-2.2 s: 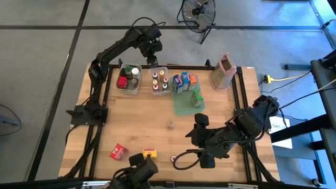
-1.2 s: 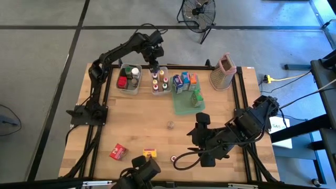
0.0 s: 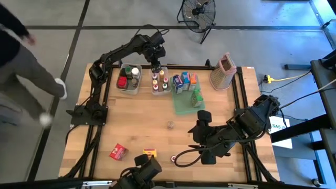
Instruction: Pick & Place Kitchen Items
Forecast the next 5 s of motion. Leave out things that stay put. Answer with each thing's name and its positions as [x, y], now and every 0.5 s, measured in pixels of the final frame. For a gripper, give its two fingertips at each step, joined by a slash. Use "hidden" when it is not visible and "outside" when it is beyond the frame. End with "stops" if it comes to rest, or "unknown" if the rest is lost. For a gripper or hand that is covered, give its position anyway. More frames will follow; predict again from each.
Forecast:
robot's left gripper: [157, 63]/[158, 67] [156, 66]/[158, 69] [158, 67]/[159, 71] [159, 67]/[160, 71] [160, 67]/[161, 70] [160, 68]/[161, 72] [160, 68]/[161, 71] [160, 67]/[162, 71] [160, 70]/[161, 74] stops
robot's right gripper: [189, 145]/[188, 132] [188, 145]/[188, 132] [188, 143]/[188, 130] [188, 142]/[187, 130] [187, 142]/[187, 129] [187, 142]/[187, 129] [186, 142]/[187, 129] [186, 141]/[186, 128] stops

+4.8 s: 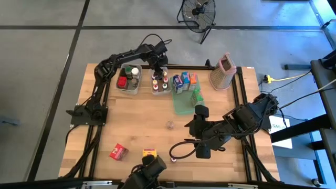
robot's left gripper: [160, 70]/[161, 75] [159, 70]/[161, 76] [159, 64]/[162, 71] [156, 59]/[158, 67] [147, 66]/[147, 76] [149, 79]/[148, 89] [150, 80]/[150, 91] [149, 93]/[149, 104] [147, 101]/[147, 113] [152, 106]/[151, 118] [153, 107]/[153, 120]
robot's right gripper: [185, 139]/[185, 126] [185, 139]/[185, 126] [184, 139]/[185, 127] [184, 138]/[185, 126] [199, 140]/[200, 128] [222, 141]/[222, 130] [229, 135]/[229, 125] [225, 135]/[224, 125] [224, 135]/[222, 126] [223, 137]/[222, 128] [220, 139]/[218, 130]

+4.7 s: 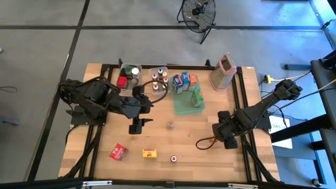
orange sauce bottle: [215, 139] [215, 139] [215, 139] [215, 139] [215, 139] [216, 139] [215, 137] [206, 123] [199, 113] [197, 111] [196, 110]
robot's left gripper: [153, 107]/[152, 120] [153, 107]/[153, 120] [153, 108]/[152, 121] [152, 111]/[151, 123] [156, 115]/[155, 127] [156, 119]/[156, 131] [158, 114]/[157, 126] [168, 105]/[167, 118] [191, 101]/[191, 114] [195, 104]/[195, 116] [196, 100]/[197, 112]
robot's right gripper: [222, 138]/[221, 129] [220, 139]/[218, 130] [219, 138]/[218, 131] [220, 139]/[218, 133] [219, 138]/[218, 135] [219, 138]/[219, 137] [219, 139]/[219, 139] [210, 123]/[210, 123] [204, 112]/[204, 112] [199, 111]/[199, 111] [199, 111]/[199, 111]

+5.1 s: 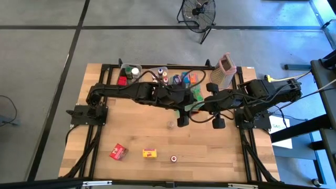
orange sauce bottle: [196, 110] [196, 109] [195, 109] [193, 110] [181, 106] [155, 95] [130, 84] [121, 82] [120, 82] [123, 80] [126, 78]
robot's left gripper: [196, 101]/[198, 112] [197, 105]/[198, 112] [197, 109]/[197, 109] [196, 110]/[196, 110] [187, 112]/[187, 112] [152, 82]/[152, 82] [128, 80]/[128, 80] [117, 80]/[117, 80] [117, 80]/[117, 80] [125, 81]/[125, 81] [128, 73]/[128, 73]
robot's right gripper: [199, 110]/[199, 110] [198, 109]/[198, 109] [198, 109]/[198, 108] [199, 109]/[199, 107] [207, 107]/[208, 99] [211, 110]/[212, 102] [207, 106]/[208, 98] [201, 95]/[203, 87] [196, 90]/[198, 82] [191, 90]/[192, 81] [190, 93]/[191, 84]

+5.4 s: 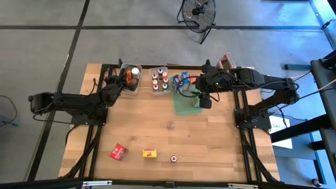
robot's left gripper: [127, 73]/[127, 73] [125, 73]/[125, 73] [129, 76]/[129, 76] [131, 79]/[132, 79] [130, 79]/[133, 80] [130, 77]/[134, 80] [131, 75]/[135, 80] [140, 96]/[142, 102] [148, 126]/[148, 132] [137, 143]/[136, 148] [133, 147]/[131, 153]
robot's right gripper: [191, 92]/[192, 84] [191, 92]/[192, 83] [191, 92]/[192, 83] [191, 92]/[192, 83] [192, 92]/[193, 84] [192, 93]/[193, 84] [192, 102]/[191, 94] [196, 120]/[194, 112] [197, 141]/[194, 132] [189, 143]/[188, 134] [176, 151]/[175, 142]

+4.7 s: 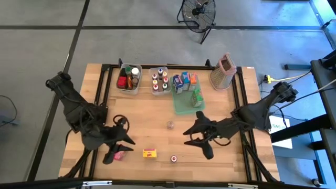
robot's left gripper: [135, 145]/[133, 150] [132, 144]/[129, 153] [122, 148]/[116, 161] [119, 152]/[119, 161] [124, 148]/[126, 156] [127, 142]/[129, 153] [121, 152]/[126, 161] [106, 147]/[116, 154] [111, 149]/[122, 157] [111, 147]/[121, 155] [112, 151]/[122, 159]
robot's right gripper: [185, 143]/[184, 134] [172, 153]/[172, 145] [172, 156]/[171, 147] [175, 156]/[173, 148] [177, 156]/[174, 148] [182, 164]/[178, 156] [188, 168]/[184, 160] [187, 165]/[183, 157] stops

